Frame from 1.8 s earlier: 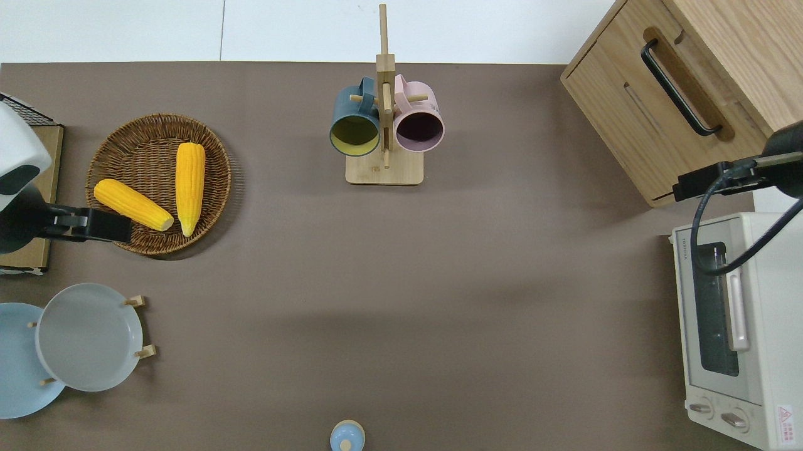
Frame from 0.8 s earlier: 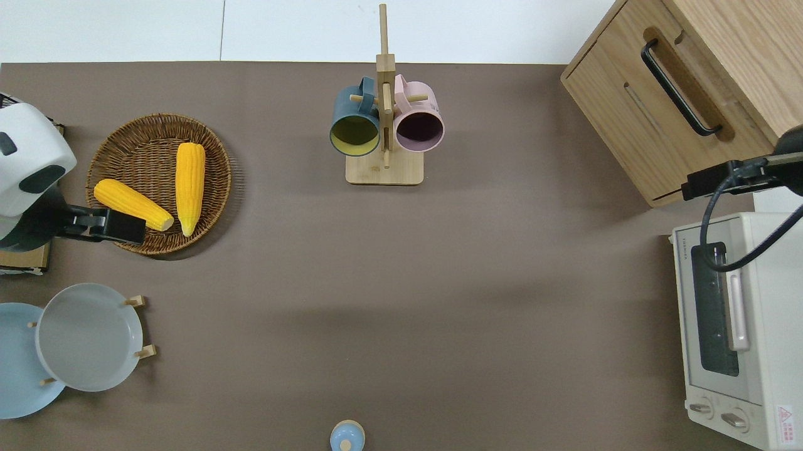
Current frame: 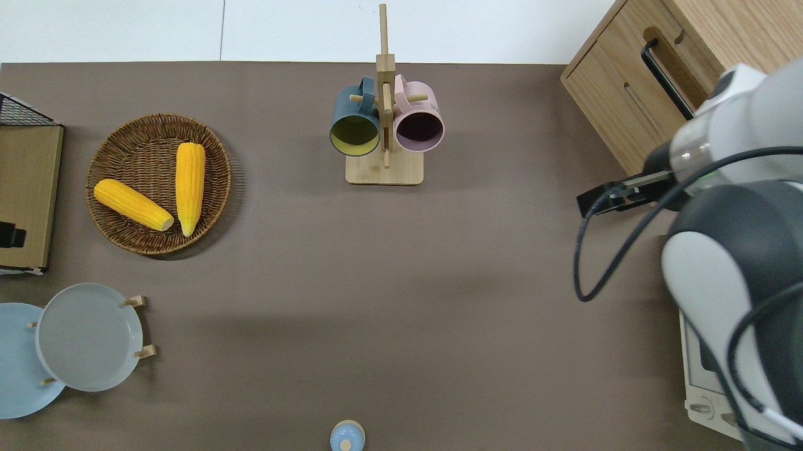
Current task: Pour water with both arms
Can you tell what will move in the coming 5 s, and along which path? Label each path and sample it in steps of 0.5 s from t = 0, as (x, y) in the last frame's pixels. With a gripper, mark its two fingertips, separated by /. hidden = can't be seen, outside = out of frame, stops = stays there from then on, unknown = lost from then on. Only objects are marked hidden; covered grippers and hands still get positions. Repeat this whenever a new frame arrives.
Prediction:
pink mug: (418, 116) (418, 116) (418, 116) (418, 116) (419, 115) (424, 110) (445, 102) (473, 99) (495, 116) (495, 181) (417, 236)
right gripper: (578, 200)/(581, 210) (444, 172)/(450, 182) (420, 160)/(428, 170) (422, 143)/(438, 147) (425, 131)/(446, 129) (431, 126)/(452, 121) (453, 120)/(474, 112) (484, 116)/(503, 109) (507, 129)/(526, 122) (507, 188)/(525, 181) (426, 233)/(441, 226)

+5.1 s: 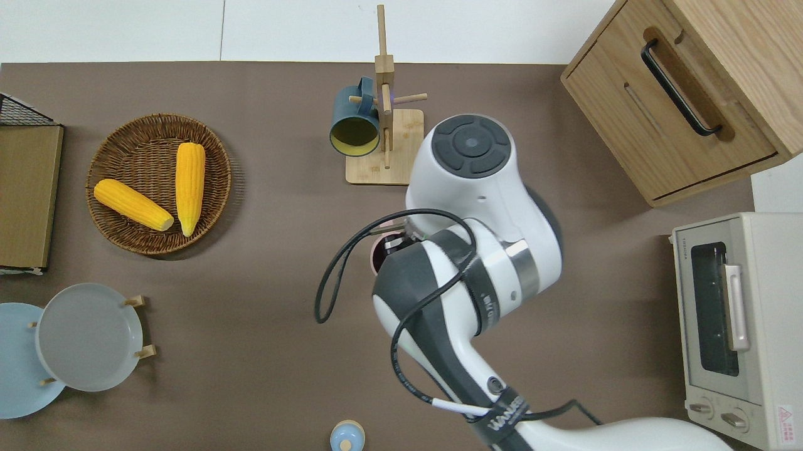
pink mug: (395, 251) (320, 287) (309, 291) (307, 285) (306, 279) stops
white and clear water bottle: hidden (22, 227) (59, 243) (83, 261) (108, 280) (124, 292) (228, 311) (257, 319) (283, 321) (287, 332) (286, 331)
left gripper: outside (42, 213)/(27, 198) (95, 251)/(78, 231) (121, 272)/(105, 250) (146, 294)/(131, 270) (163, 308)/(149, 283) (263, 333)/(231, 306) (291, 340)/(246, 314) (313, 332)/(267, 313) (316, 340)/(269, 326) (317, 337)/(266, 325)
right gripper: (403, 244)/(418, 238) (321, 277)/(329, 267) (305, 281)/(311, 271) (303, 273)/(309, 262) (302, 265)/(307, 253) (301, 259)/(306, 247) (483, 219)/(478, 198) (590, 202)/(586, 183) (666, 206)/(670, 187) (659, 209)/(663, 191) (655, 209)/(659, 192)

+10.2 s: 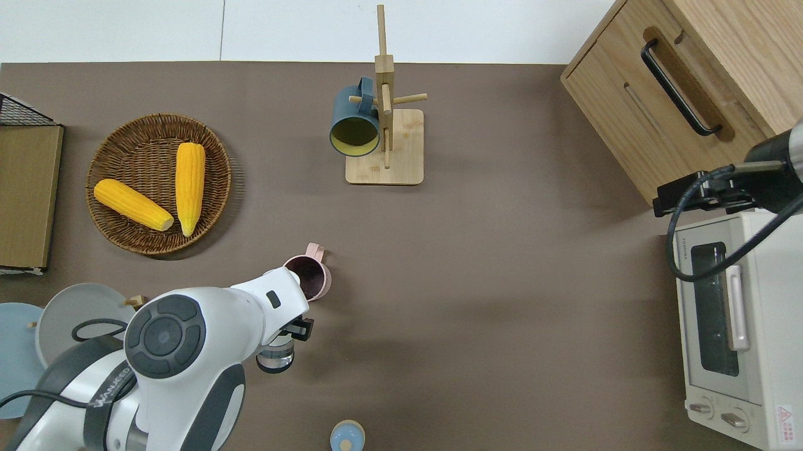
white and clear water bottle: (279, 321) (206, 284) (84, 209) hidden hidden hidden hidden hidden hidden hidden hidden
left gripper: (310, 326)/(258, 316) (241, 292)/(202, 272) (120, 216)/(96, 195) outside outside outside outside outside outside outside outside

